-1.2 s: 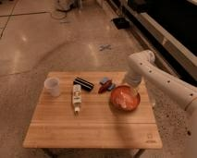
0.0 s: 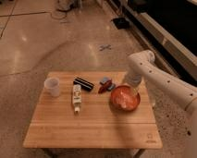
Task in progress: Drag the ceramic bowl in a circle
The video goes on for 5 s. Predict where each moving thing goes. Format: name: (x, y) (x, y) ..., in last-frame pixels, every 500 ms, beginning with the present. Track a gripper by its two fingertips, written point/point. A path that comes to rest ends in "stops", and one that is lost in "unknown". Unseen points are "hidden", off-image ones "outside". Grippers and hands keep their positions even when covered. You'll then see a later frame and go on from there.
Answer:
red ceramic bowl: (125, 98) (125, 98) (125, 98) (125, 98) (125, 98) (126, 98) (133, 98) (137, 105) (130, 117) (117, 118) (110, 107)
robot's right gripper: (131, 95)/(119, 84) (131, 95)/(119, 84) (135, 97)/(123, 86) (139, 103)/(128, 92) (139, 108)/(128, 96) (136, 107)/(132, 103) (143, 107)/(142, 106) (150, 115)/(148, 114) (144, 127)/(142, 126) (127, 122)/(126, 121) (120, 108)/(119, 108)

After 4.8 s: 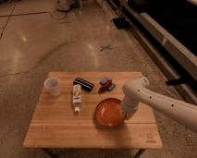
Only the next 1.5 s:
red ceramic bowl: (110, 113) (111, 98) (123, 101) (135, 103)
robot's right gripper: (122, 115)/(121, 115) (125, 100)/(123, 99) (140, 100)/(139, 100) (151, 108)/(150, 108)

